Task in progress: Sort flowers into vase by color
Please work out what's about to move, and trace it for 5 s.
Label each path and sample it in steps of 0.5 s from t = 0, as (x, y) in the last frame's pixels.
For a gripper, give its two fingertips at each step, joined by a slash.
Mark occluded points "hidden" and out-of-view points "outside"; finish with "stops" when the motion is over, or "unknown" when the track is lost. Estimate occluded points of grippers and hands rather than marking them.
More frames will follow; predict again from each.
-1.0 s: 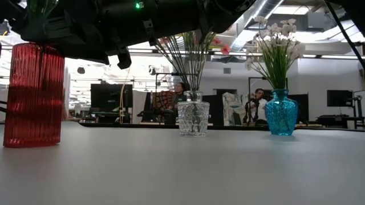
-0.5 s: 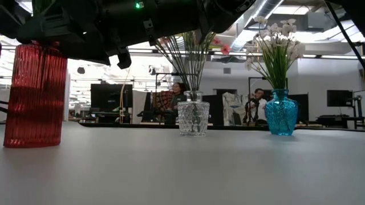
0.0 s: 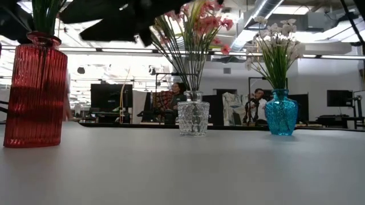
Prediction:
robot's left gripper: (30, 36)/(30, 36) (44, 26)/(44, 26) (65, 35)/(65, 35) (73, 51)/(73, 51) (89, 53)/(88, 53) (94, 57)/(94, 57) (93, 56)/(93, 56) (94, 53)/(94, 53) (94, 53)/(94, 53) (93, 54)/(93, 54) (89, 51)/(89, 51)
robot's right gripper: (64, 20)/(84, 38) outside/(133, 6) outside (241, 3)/(239, 6) (260, 24)/(258, 27) (279, 27)/(277, 30) (291, 32)/(288, 35) (295, 33)/(292, 36) (289, 41)/(287, 43) (288, 53)/(286, 54) (291, 52)/(288, 54)

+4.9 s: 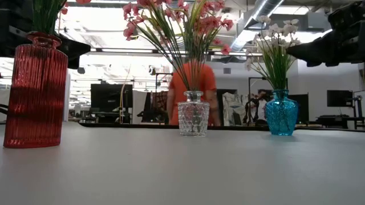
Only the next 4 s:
robot's right gripper: (288, 54)/(287, 54) (291, 57)/(288, 58) (291, 57)/(289, 58) (288, 59)/(286, 60) (284, 61)/(283, 61) stops

